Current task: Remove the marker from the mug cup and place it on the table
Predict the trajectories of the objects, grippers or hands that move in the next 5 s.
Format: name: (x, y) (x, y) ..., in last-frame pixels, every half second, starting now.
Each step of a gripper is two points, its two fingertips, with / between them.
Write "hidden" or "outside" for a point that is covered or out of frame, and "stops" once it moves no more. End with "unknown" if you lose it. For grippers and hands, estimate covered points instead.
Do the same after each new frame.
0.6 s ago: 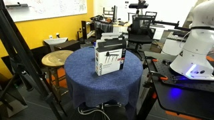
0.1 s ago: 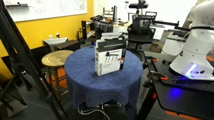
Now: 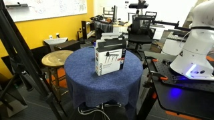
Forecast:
gripper: (139, 8)/(140, 8) (137, 8)/(138, 8) (126, 16)/(124, 17) (115, 23)/(113, 25) (104, 27)/(101, 30) (97, 33)/(94, 37) (93, 38)/(90, 42) (93, 40)/(90, 44) (95, 41)/(92, 46) (96, 44)/(94, 47) (95, 45)/(94, 46)

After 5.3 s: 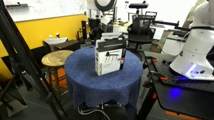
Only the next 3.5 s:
blue marker: (97, 46) (97, 39) (99, 34) (101, 32) hidden hidden hidden hidden
gripper: (94, 43)/(93, 44) (96, 38)/(95, 39) (97, 29)/(96, 29) (100, 25)/(98, 25) (103, 33)/(102, 33) (103, 38)/(102, 39) (103, 37)/(100, 39) (101, 33)/(96, 36)

